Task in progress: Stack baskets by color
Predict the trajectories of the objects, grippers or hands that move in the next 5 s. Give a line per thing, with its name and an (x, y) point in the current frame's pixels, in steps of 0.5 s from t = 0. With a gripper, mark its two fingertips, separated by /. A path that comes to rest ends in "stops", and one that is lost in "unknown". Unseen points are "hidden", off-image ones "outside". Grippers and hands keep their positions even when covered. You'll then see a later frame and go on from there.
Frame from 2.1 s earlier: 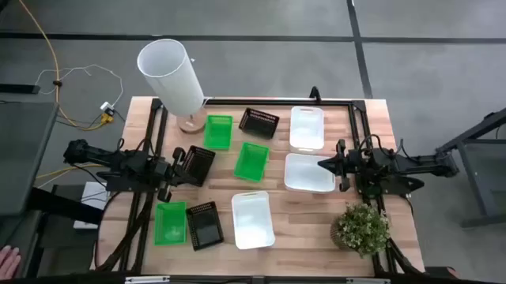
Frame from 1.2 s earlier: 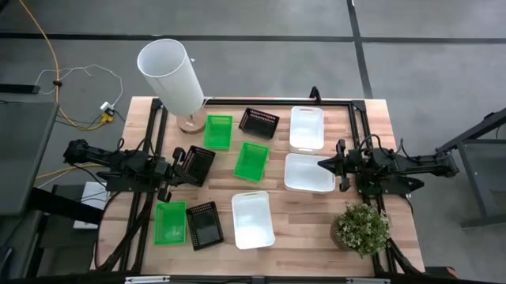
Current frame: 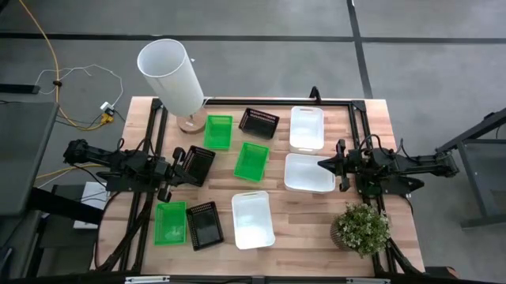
robot's right gripper: (318, 163)/(318, 163) (318, 163)/(318, 163) (318, 163)/(318, 163) (318, 163)/(318, 163) (318, 163)/(318, 163) (318, 163)/(318, 163) (318, 163)/(318, 163) (318, 163)/(318, 163) (349, 142)/(349, 142) (305, 128)/(306, 127) (268, 133)/(272, 125)

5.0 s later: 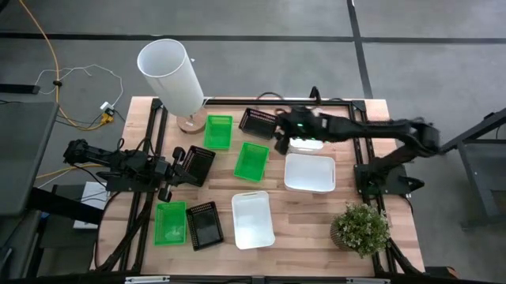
black perforated basket: (259, 123) (259, 123) (259, 123) (263, 124) (264, 119) (258, 129) (247, 150) (251, 173) (246, 177) (246, 181) (241, 179)
robot's left gripper: (197, 180)/(197, 180) (197, 180)/(197, 180) (197, 180)/(197, 180) (197, 178)/(197, 178) (197, 178)/(197, 178) (197, 175)/(197, 176) (199, 153)/(197, 162) (215, 160)/(215, 175) (226, 176)/(222, 191) (234, 183)/(229, 195) (228, 189)/(228, 189)
robot's right gripper: (268, 133)/(272, 125) (263, 139)/(267, 132) (265, 138)/(269, 131) (270, 140)/(273, 133) (269, 132)/(269, 132) (257, 151)/(257, 151) (255, 165)/(255, 165) (261, 184)/(261, 184) (261, 187)/(261, 187) (260, 189)/(260, 189) (260, 184)/(259, 183)

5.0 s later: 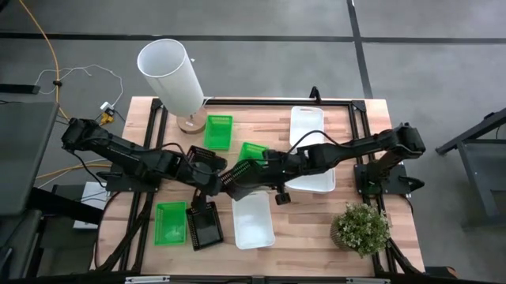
black perforated basket: (241, 179) (219, 155) (191, 155) (191, 161) (194, 165) (194, 170) stops
robot's left gripper: (228, 189)/(228, 189) (211, 174)/(211, 174) (190, 175)/(190, 175) (188, 182)/(188, 182) (188, 184)/(188, 185) (189, 181)/(188, 188) (197, 177)/(199, 187) (197, 181)/(197, 182) (199, 182)/(199, 182) (197, 176)/(197, 176) (209, 207)/(209, 207)
robot's right gripper: (260, 184)/(259, 183) (276, 174)/(276, 159) (291, 177)/(292, 163) (289, 176)/(290, 162) stops

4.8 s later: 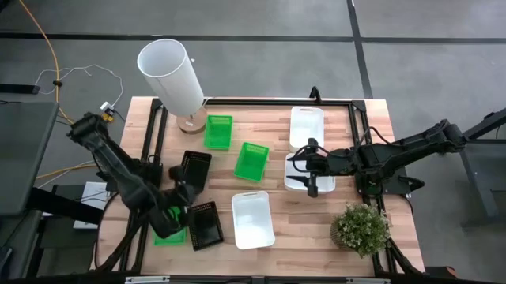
black perforated basket: (205, 226) (205, 226) (205, 226) (205, 226) (206, 230) (206, 222) (217, 171) (207, 168) (197, 165) (197, 167) (199, 171)
robot's left gripper: (204, 190)/(204, 190) (211, 213)/(211, 213) (217, 215)/(213, 223) (224, 215)/(217, 224) (219, 217)/(216, 220) (211, 206)/(211, 206) (206, 159)/(206, 159) (191, 159)/(191, 159) (181, 163)/(181, 163) (183, 168)/(183, 168) (188, 172)/(188, 172)

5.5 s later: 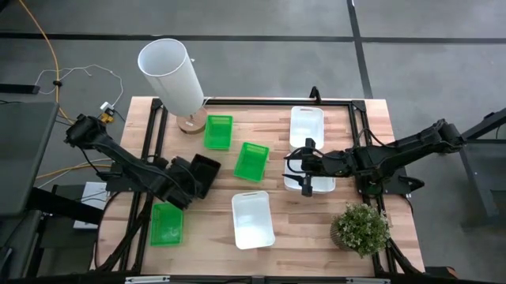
white plastic basket: (310, 173) (310, 173) (310, 173) (310, 173) (310, 173) (310, 173) (310, 173) (309, 173) (304, 172) (299, 171) (298, 163)
robot's left gripper: (186, 170)/(190, 174) (203, 154)/(209, 163) (224, 163)/(225, 175) stops
robot's right gripper: (283, 174)/(284, 159) (283, 174)/(284, 159) (283, 177)/(283, 162) (284, 172)/(286, 157) (284, 174)/(285, 160) (299, 188)/(301, 176) (303, 196)/(305, 184) (304, 195)/(306, 185) (299, 194)/(299, 194) (296, 197)/(296, 197) (283, 169)/(283, 169)

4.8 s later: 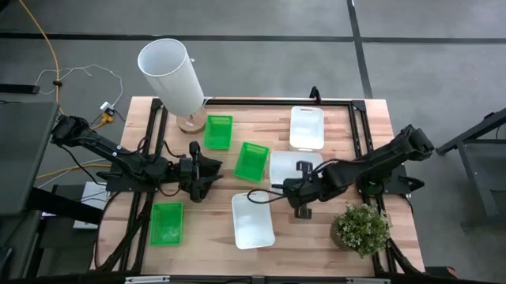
white plastic basket: (296, 170) (301, 153) (306, 135) (311, 122) (315, 126) (319, 129) stops
white plastic basket: (307, 129) (307, 129) (307, 129) (308, 130) (313, 132) (318, 133) stops
robot's left gripper: (223, 163)/(224, 175) (223, 163)/(224, 175) (223, 163)/(224, 175) (223, 163)/(224, 175) (223, 163)/(224, 175) (223, 163)/(224, 175) (223, 163)/(224, 175) (223, 163)/(224, 175) (223, 164)/(224, 176) (223, 165)/(224, 177) (224, 190)/(219, 202)
robot's right gripper: (291, 190)/(291, 190) (282, 122)/(282, 122) (295, 110)/(295, 110) (295, 121)/(295, 121) (303, 125)/(303, 125) (302, 131)/(302, 131) (301, 131)/(304, 130) (298, 128)/(308, 119) (285, 151)/(292, 140) (281, 166)/(283, 151) (281, 167)/(283, 152)

